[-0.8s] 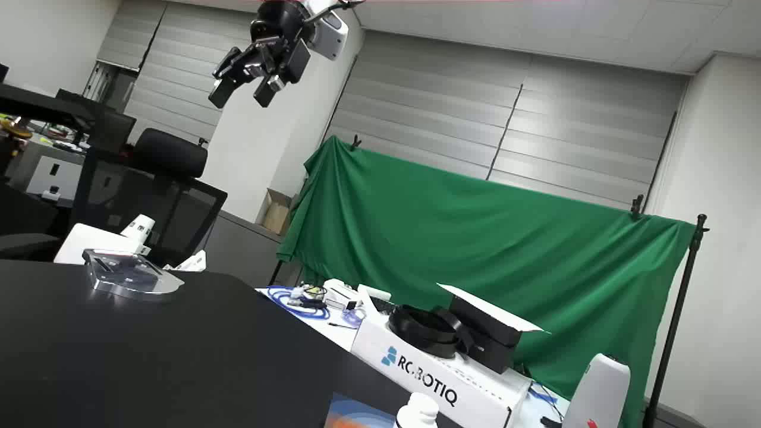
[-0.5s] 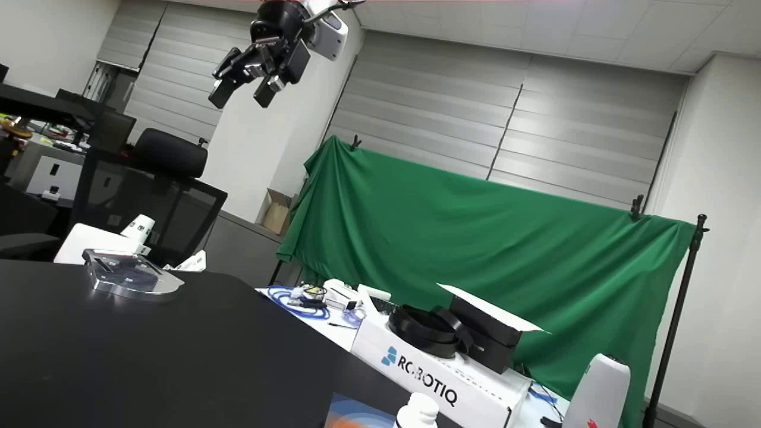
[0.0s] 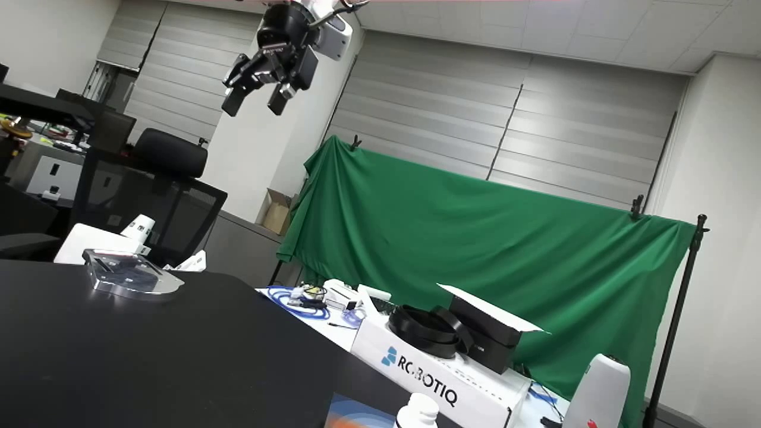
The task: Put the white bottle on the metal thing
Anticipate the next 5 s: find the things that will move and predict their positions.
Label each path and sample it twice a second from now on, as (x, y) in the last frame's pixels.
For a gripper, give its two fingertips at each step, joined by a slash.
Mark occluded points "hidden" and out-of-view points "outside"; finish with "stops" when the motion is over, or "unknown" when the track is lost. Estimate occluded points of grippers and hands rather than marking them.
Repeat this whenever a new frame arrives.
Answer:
gripper: (272, 112)/(230, 113) (357, 147)/(319, 145) (459, 205)/(419, 198) (480, 267)/(442, 254) (489, 313)/(448, 296) (466, 355)/(426, 333) (465, 358)/(424, 336) (449, 392)/(410, 364) (447, 411)/(411, 377) (451, 419)/(416, 382) outside/(414, 400)

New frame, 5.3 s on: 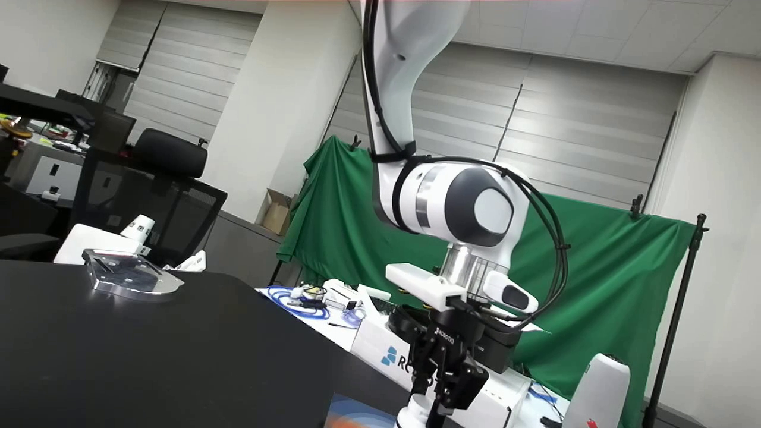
white bottle: (414, 427) (403, 410) (360, 368) (309, 320) (258, 271) (211, 249) (204, 250) (201, 252) (191, 259) (183, 263) (176, 266)
gripper: outside/(416, 408) (426, 412)/(410, 394) (391, 348)/(377, 337) (336, 301)/(323, 294) (274, 257)/(260, 252) (219, 236)/(205, 231) (219, 238)/(205, 232) (215, 240)/(201, 235) (203, 247)/(188, 242) (197, 254)/(182, 249) (192, 254)/(177, 249)

